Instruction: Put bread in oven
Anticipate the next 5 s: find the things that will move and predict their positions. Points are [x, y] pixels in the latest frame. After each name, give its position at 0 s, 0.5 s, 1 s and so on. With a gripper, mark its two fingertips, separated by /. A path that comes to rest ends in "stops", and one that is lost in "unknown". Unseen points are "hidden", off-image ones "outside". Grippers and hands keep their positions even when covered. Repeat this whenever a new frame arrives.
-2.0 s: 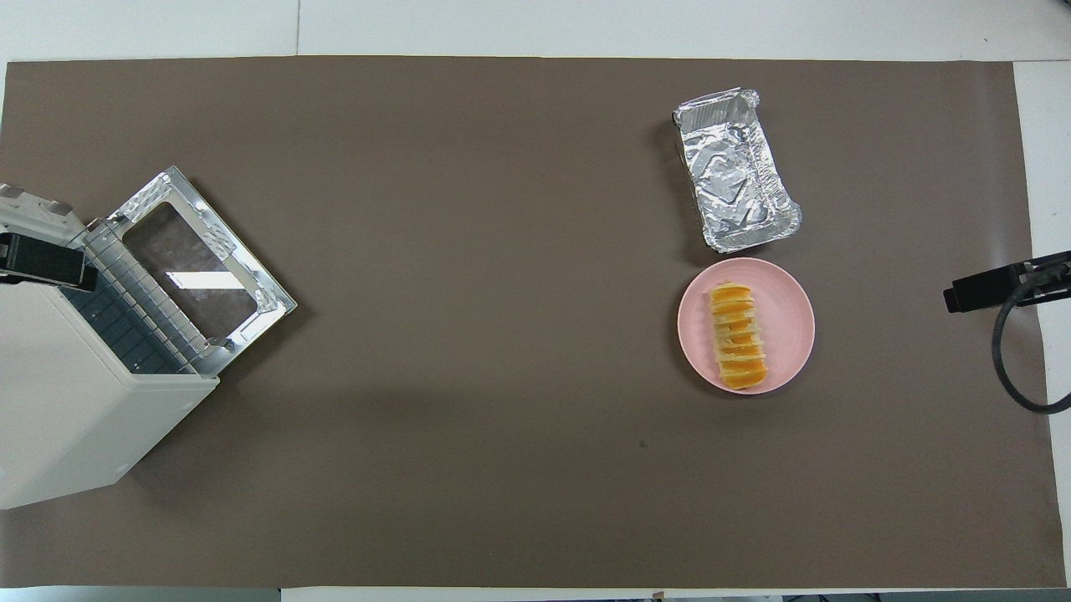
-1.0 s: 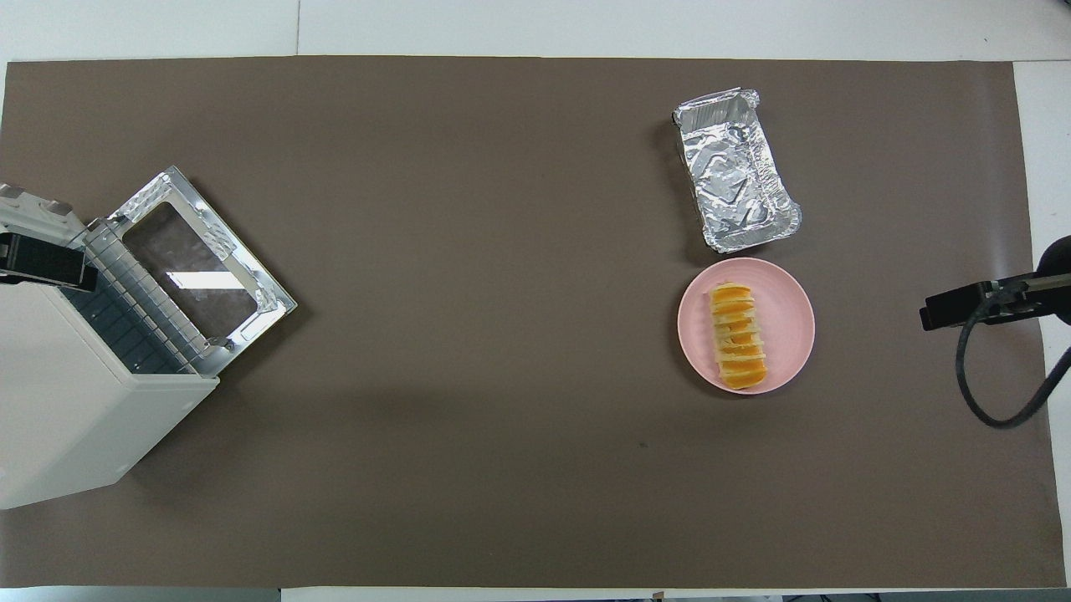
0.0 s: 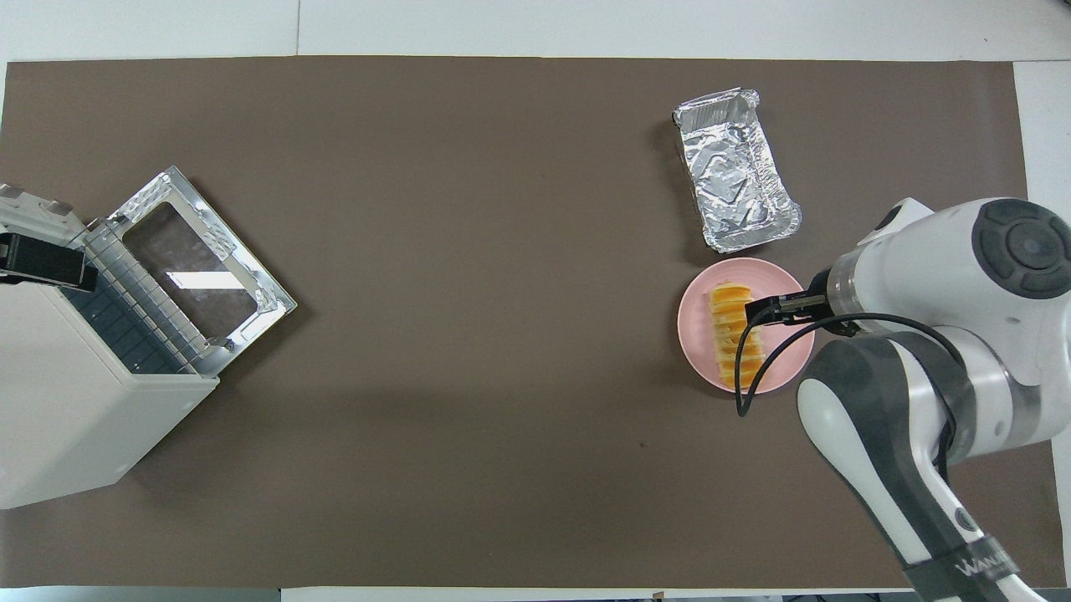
yellow ridged bread: [738, 336] [738, 336] [737, 336] [737, 331] [746, 311] [756, 267] [756, 219] [742, 187] stops
robot's right gripper: [813, 305]/[746, 312] [770, 302]/[711, 309] [758, 313]/[701, 321] [737, 315]/[717, 318] [745, 300]/[736, 301] [755, 249]/[745, 251] [758, 186]/[748, 187] [738, 170]/[730, 172] [736, 166]/[726, 168] [760, 162]/[710, 173] [780, 156]/[723, 169]

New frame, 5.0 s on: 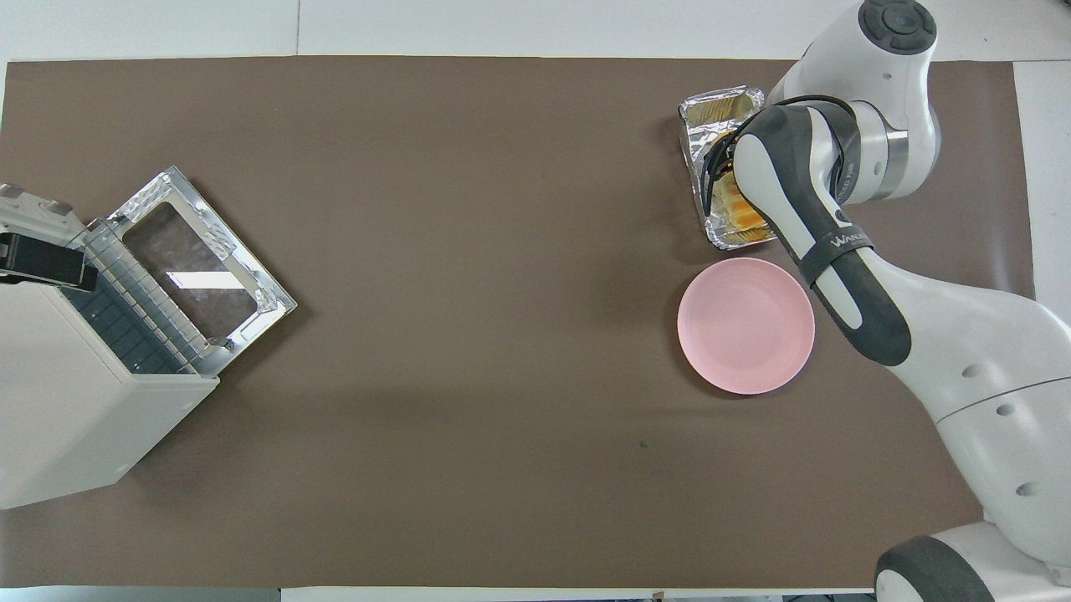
yellow ridged bread: [746, 181] [747, 180] [750, 178] [754, 179] [753, 188] [749, 192] [600, 214] [501, 251] [467, 286] [462, 295] [460, 298]
aluminium foil tray: [738, 167] [738, 167] [741, 167] [746, 168] [743, 177] [733, 186] [582, 204] [481, 242] [450, 274] [450, 283] [447, 283]
robot's right gripper: [783, 155]/[726, 168] [807, 146]/[751, 160] [793, 159]/[761, 169] [774, 167]/[773, 168] [774, 174]/[773, 174] [745, 179]/[743, 180] [605, 210]/[603, 210] [497, 262]/[495, 262] [494, 278]/[492, 278] [496, 286]/[474, 288] [545, 272]/[483, 272]

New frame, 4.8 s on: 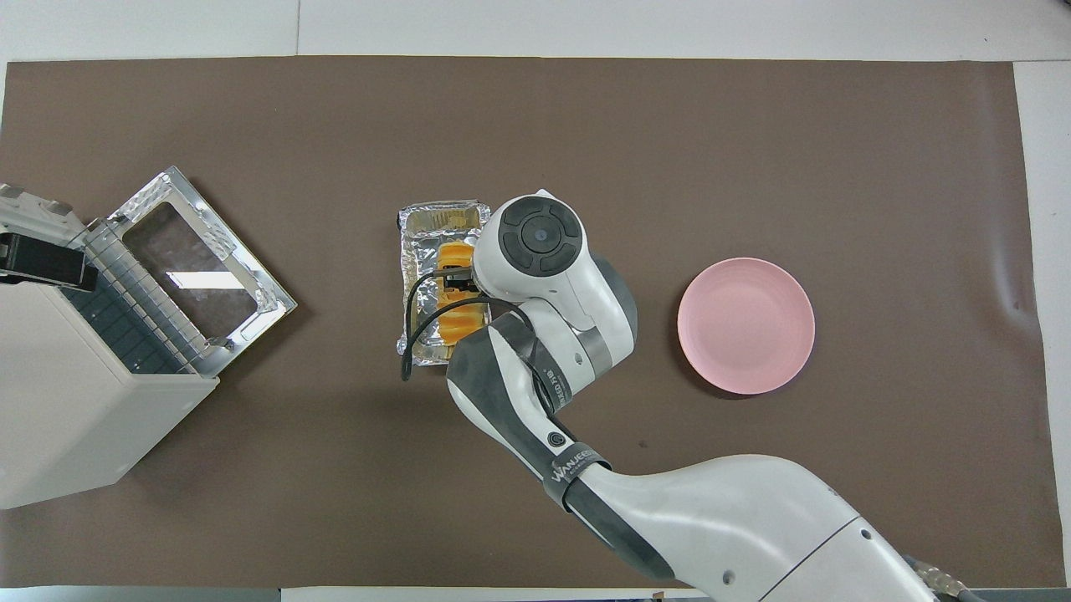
robot's left gripper: [85, 278]/outside [85, 278]/outside [85, 278]/outside [87, 278]/outside [95, 276]/outside [332, 269]/[245, 267] [509, 273]/[439, 276] [528, 285]/[470, 286] [527, 285]/[476, 286] [521, 287]/[482, 288] [495, 290]/[492, 290]
robot's right gripper: [518, 281]/[468, 284] [616, 240]/[551, 236] [764, 206]/[696, 212] [867, 212]/[797, 223] [951, 234]/[874, 249] [1026, 276]/[938, 291] [1036, 285]/[946, 296] [1060, 289]/[967, 293] stops

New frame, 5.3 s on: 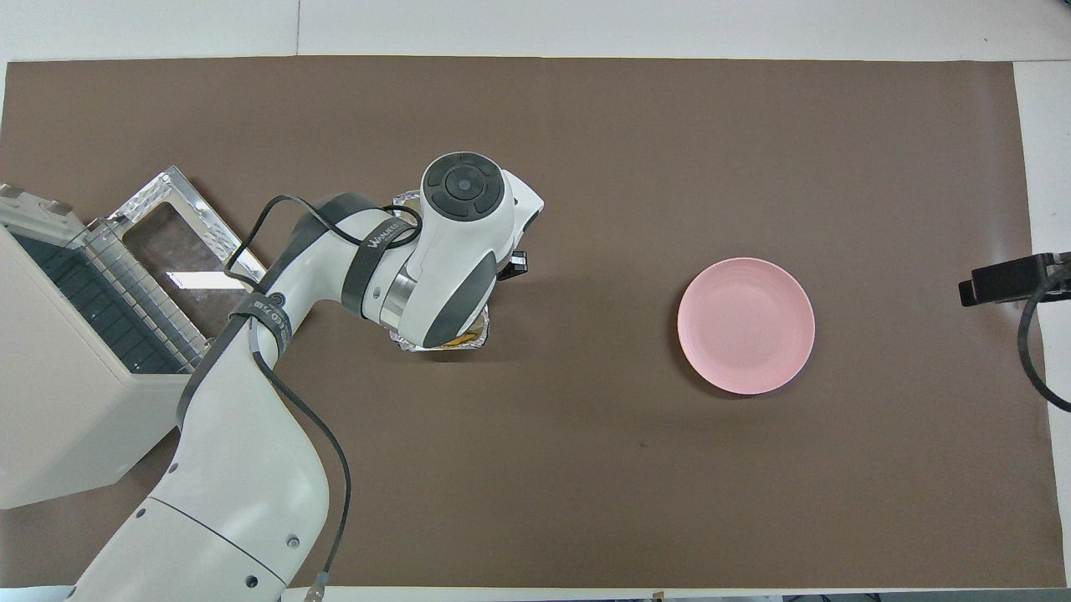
yellow ridged bread: [453, 289] [374, 262] [272, 253] [212, 267] [174, 282] [160, 294] [141, 296] [128, 302] [117, 308] stops
aluminium foil tray: [440, 271] [356, 252] [251, 251] [191, 266] [152, 280] [136, 291] [119, 292] [107, 298] [97, 304] stops
robot's left gripper: [481, 278]/[480, 279] [411, 228]/[410, 228] [284, 221]/[282, 222] [232, 237]/[231, 238] [189, 260]/[188, 260] [178, 267]/[177, 267] [158, 265]/[156, 266] [144, 272]/[143, 272] [149, 270]/[124, 287] [171, 245]/[107, 282] [176, 229]/[108, 262]

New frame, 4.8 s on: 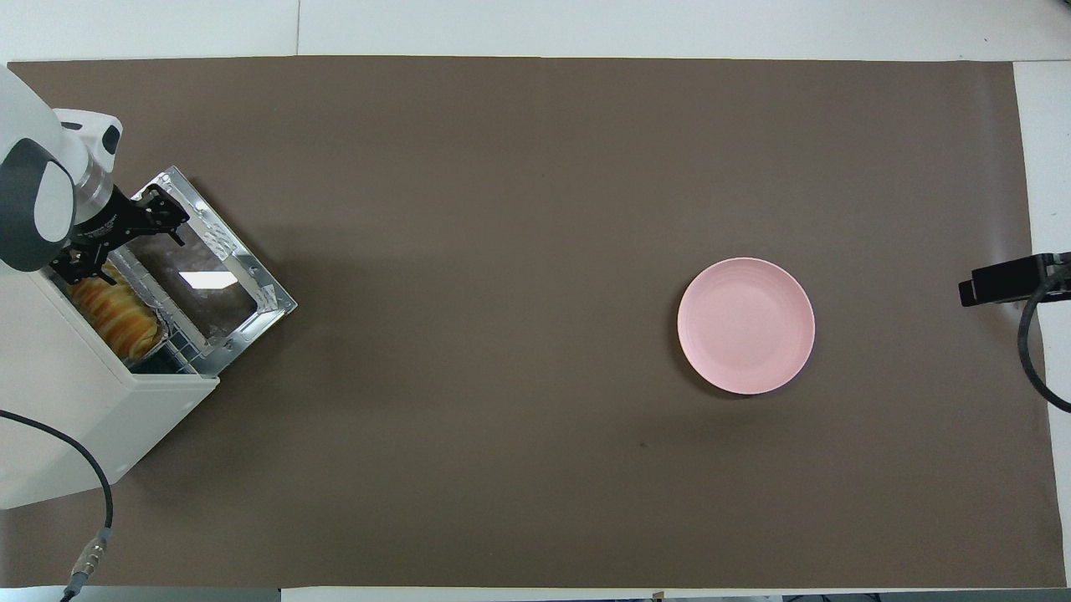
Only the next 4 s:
robot's left gripper: [174, 237]/[110, 274] [158, 220]/[83, 247] [58, 218]/outside [5, 235]/outside [76, 239]/outside [126, 256]/[34, 259] [141, 257]/[49, 257] [144, 264]/[52, 263] [152, 265]/[60, 265]

